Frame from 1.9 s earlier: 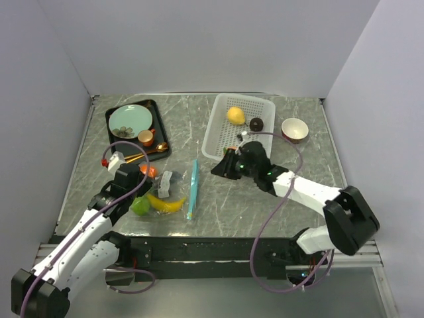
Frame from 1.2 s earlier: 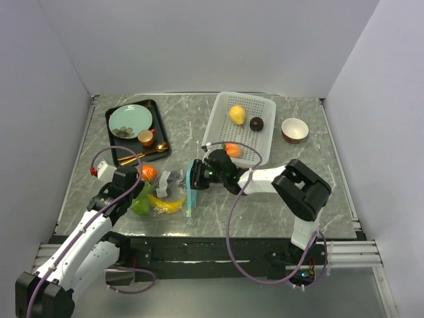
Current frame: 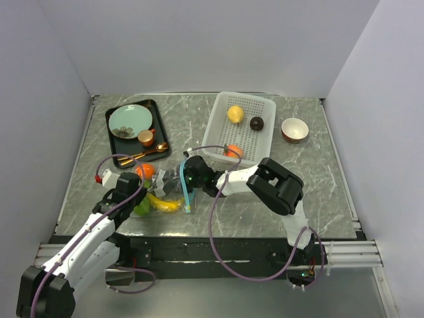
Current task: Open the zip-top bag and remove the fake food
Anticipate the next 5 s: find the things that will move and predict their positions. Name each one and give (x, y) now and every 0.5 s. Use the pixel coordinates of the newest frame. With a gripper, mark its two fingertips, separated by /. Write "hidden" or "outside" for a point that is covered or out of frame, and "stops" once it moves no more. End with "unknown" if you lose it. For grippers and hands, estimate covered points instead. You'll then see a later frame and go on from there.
dark grape bunch: (167, 180) (167, 181) (170, 184) (174, 187) (181, 186) (190, 184) (208, 172) (225, 149) (230, 132) (223, 136) (219, 137)
robot's left gripper: (142, 190)/(143, 188) (141, 190)/(143, 188) (141, 190)/(143, 188) (142, 190)/(143, 188) (142, 190)/(143, 188) (142, 189)/(143, 187) (142, 189)/(143, 187) (142, 190)/(144, 187) (143, 190)/(146, 187) (138, 184)/(144, 177) (148, 197)/(149, 195)
robot's right gripper: (166, 190)/(167, 191) (172, 187)/(172, 187) (179, 187)/(179, 187) (186, 181)/(186, 181) (192, 175)/(192, 175) (199, 171)/(199, 171) (211, 165)/(211, 165) (236, 126)/(236, 126) (230, 120)/(234, 121) (226, 135)/(233, 137) (199, 182)/(202, 182)

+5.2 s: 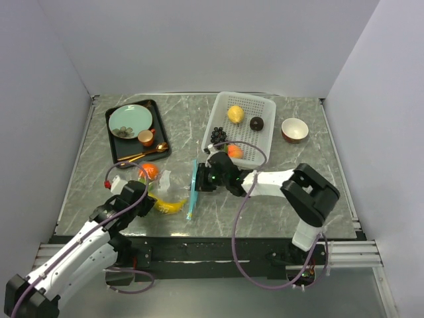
yellow banana: (168, 205) (166, 201) (168, 200) (168, 199) (169, 199) (169, 199) (168, 198) (174, 195) (187, 194) (216, 187) (249, 147)
robot's left gripper: (154, 200)/(155, 199) (157, 199)/(157, 199) (158, 197)/(158, 197) (159, 197)/(159, 197) (159, 197)/(159, 197) (159, 198)/(159, 197) (155, 201)/(157, 198) (147, 198)/(150, 194) (147, 198)/(150, 195) (150, 194)/(152, 191) (152, 188)/(156, 184)
robot's right gripper: (189, 188)/(191, 188) (178, 197)/(182, 196) (177, 196)/(186, 195) (183, 197)/(192, 197) (182, 195)/(188, 196) (182, 194)/(187, 195) (182, 190)/(182, 190) (185, 186)/(186, 186) (204, 188)/(205, 188) (234, 184)/(235, 184) (266, 147)/(267, 147)

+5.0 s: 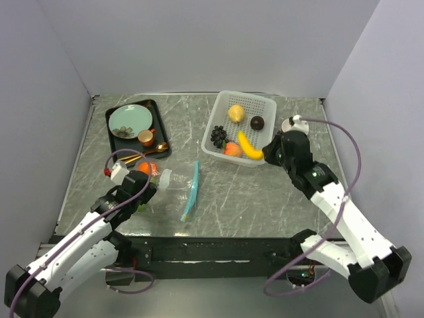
clear zip-top bag with blue seal: (162, 188) (162, 188) (162, 188) (162, 188) (161, 186) (158, 184) (158, 185) (158, 185) (157, 183) stops
yellow banana: (249, 148) (245, 141) (243, 136) (242, 141) stops
green starfruit: (144, 185) (145, 185) (145, 185) (146, 185) (148, 183) (149, 181) (158, 181) (163, 182) (162, 179) (160, 176) (161, 175)
robot's left gripper: (152, 188)/(155, 185) (146, 179)/(152, 172) (135, 174)/(136, 173) (137, 182)/(138, 181) (139, 179)/(140, 178) (143, 177)/(143, 176) (149, 184)/(149, 183) (148, 186)/(149, 185) (152, 188)/(153, 187) stops
robot's right gripper: (265, 150)/(266, 150) (253, 130)/(268, 136) (220, 164)/(225, 165) (193, 187)/(195, 188) (179, 186)/(181, 188) (164, 187)/(171, 189) (161, 189)/(173, 191) (165, 185)/(178, 188) (160, 174)/(175, 179) (161, 173)/(173, 177) (165, 172)/(167, 172)

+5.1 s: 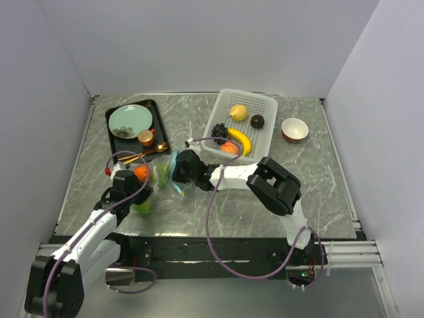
green starfruit: (161, 175) (161, 178) (159, 179) (160, 178) (161, 178) (165, 178) (173, 179) (186, 182) (205, 171) (238, 150) (247, 153)
robot's left gripper: (152, 189)/(152, 189) (149, 189)/(150, 189) (144, 181)/(147, 178) (147, 174)/(149, 172) (154, 178)/(154, 177) (157, 181)/(157, 181) (150, 182)/(151, 182) (149, 186)/(149, 186) (148, 187)/(149, 187) (149, 184)/(149, 184) (147, 182)/(150, 178)
robot's right gripper: (168, 175)/(171, 176) (178, 182)/(181, 183) (159, 170)/(173, 173) (160, 173)/(174, 178) (158, 170)/(172, 175) (163, 172)/(174, 175) (172, 175)/(181, 177) (181, 177)/(191, 178) (193, 177)/(203, 178) (237, 143)/(246, 148) (236, 135)/(252, 142)

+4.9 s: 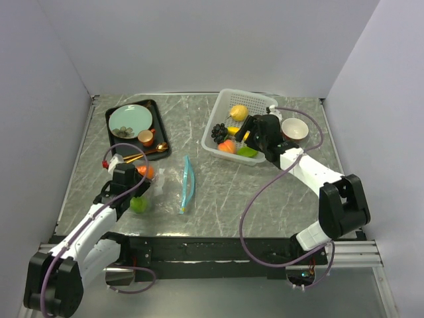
clear zip-top bag with blue seal: (161, 188) (161, 188) (161, 188) (162, 188) (176, 185) (175, 184) (173, 181) (172, 183) (172, 184) (170, 187) (169, 191)
orange fruit: (145, 173) (145, 173) (145, 173) (154, 176) (169, 176) (167, 177) (171, 181) (175, 184) (177, 183) (188, 178) (212, 165)
round green fruit: (138, 204) (137, 203) (137, 203) (140, 204) (159, 207) (158, 206) (156, 204) (156, 206) (155, 206) (151, 208) (147, 209)
robot's left gripper: (148, 182)/(150, 180) (133, 170)/(138, 165) (134, 168)/(136, 166) (142, 177)/(143, 175) (156, 180)/(158, 178) (152, 171)/(154, 169) (161, 172)/(162, 171) (160, 175)/(161, 175) (151, 182)/(152, 181) (146, 184)/(147, 184) (146, 182)/(146, 182)
robot's right gripper: (236, 135)/(252, 142) (207, 163)/(217, 164) (186, 180)/(193, 182) (176, 181)/(182, 184) (172, 181)/(183, 184) (171, 177)/(183, 181) (166, 175)/(179, 179) (169, 178)/(179, 181) (173, 179)/(183, 181) (182, 175)/(193, 178) (205, 163)/(217, 166)

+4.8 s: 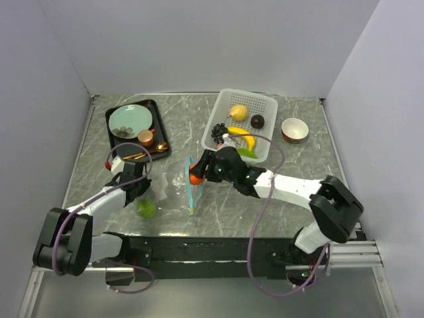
clear zip-top bag with blue seal: (168, 189) (170, 193) (170, 193) (170, 193) (170, 193) (171, 192) (173, 190) (175, 189) (176, 187) (176, 184) (178, 179)
orange fruit: (196, 175) (231, 153) (243, 142) (239, 134) (238, 131) stops
round green fruit: (146, 209) (148, 209) (147, 208) (147, 208) (147, 208) (149, 207) (152, 203) (154, 198) (156, 195) (158, 191) (162, 185)
robot's left gripper: (146, 184)/(146, 183) (147, 179)/(147, 178) (145, 170)/(147, 168) (134, 186)/(140, 174) (124, 196)/(128, 186) (134, 202)/(142, 189) (141, 192)/(141, 192) (143, 186)/(143, 186) (144, 183)/(144, 183) (150, 181)/(150, 180) (155, 172)/(155, 172)
robot's right gripper: (192, 170)/(203, 173) (229, 148)/(240, 153) (240, 133)/(253, 141) (228, 150)/(238, 153) (197, 182)/(204, 183) (195, 189)/(201, 191) (199, 183)/(205, 185) (208, 189)/(212, 190) (206, 187)/(209, 189) (195, 186)/(198, 188) (193, 187)/(195, 189)

